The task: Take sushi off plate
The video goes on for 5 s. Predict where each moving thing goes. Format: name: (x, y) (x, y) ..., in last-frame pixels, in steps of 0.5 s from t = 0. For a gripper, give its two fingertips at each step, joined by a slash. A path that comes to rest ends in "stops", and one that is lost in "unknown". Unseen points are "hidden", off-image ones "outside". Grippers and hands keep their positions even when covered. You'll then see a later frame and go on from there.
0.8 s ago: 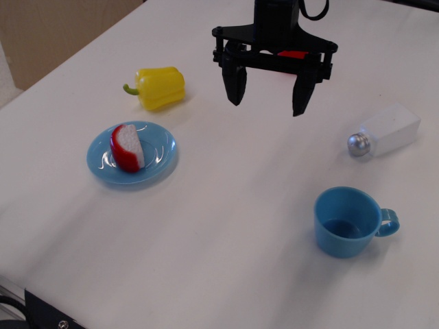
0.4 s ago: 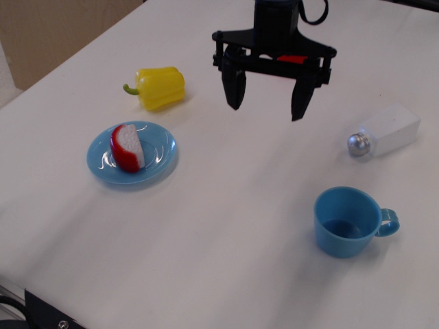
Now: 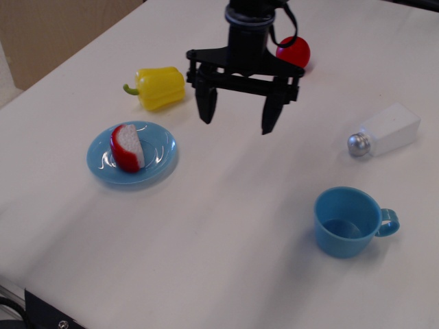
red and white sushi: (128, 148) (128, 148) (128, 148) (128, 148) (128, 148) (128, 148) (126, 133) (163, 104) (211, 89) (223, 92) (225, 95)
black robot gripper: (207, 123)/(264, 134) (143, 129)/(200, 122) (115, 139)/(170, 129) (98, 150)/(151, 140) (99, 156)/(148, 146) (110, 160)/(149, 151) (108, 145)/(144, 138) (146, 114)/(181, 110) (194, 99)/(228, 96) (202, 93)/(238, 89) (195, 81)/(238, 76)

